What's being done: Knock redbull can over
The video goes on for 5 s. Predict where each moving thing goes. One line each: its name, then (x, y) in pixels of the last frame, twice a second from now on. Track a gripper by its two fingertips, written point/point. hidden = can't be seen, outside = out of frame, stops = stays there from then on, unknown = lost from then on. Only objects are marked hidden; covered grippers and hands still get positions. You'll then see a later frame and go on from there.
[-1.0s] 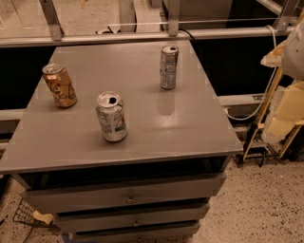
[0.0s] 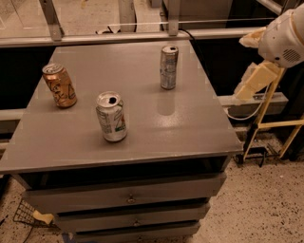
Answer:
slim silver Red Bull can: (169, 67) (169, 67) (169, 67) (169, 67) (169, 67) (169, 67) (169, 67) (165, 66) (167, 59) (164, 55) (163, 61)
robot gripper with yellow fingers: (235, 102)/(240, 41) (214, 94)/(227, 42) (210, 92)/(226, 41) (190, 86)/(208, 44) (175, 82)/(195, 47) (163, 81)/(184, 50) (152, 77)/(172, 52) (152, 69)/(160, 56) (155, 62)/(160, 48) (154, 64)/(153, 48) (157, 73)/(151, 56)

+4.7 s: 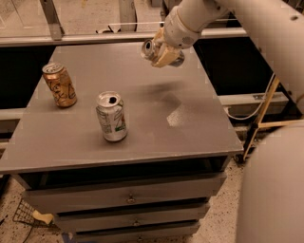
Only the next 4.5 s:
slim silver Red Bull can: (162, 54) (163, 64) (162, 72) (162, 75) (162, 76) (160, 78) (154, 80) stops
robot gripper with yellow fingers: (153, 65)/(151, 48) (159, 77)/(151, 60) (162, 85)/(151, 69) (162, 88)/(151, 71) (163, 91)/(150, 73) (167, 93)/(146, 71) (178, 95)/(140, 64) (188, 95)/(152, 58) (199, 95)/(165, 53) (206, 94)/(174, 49)

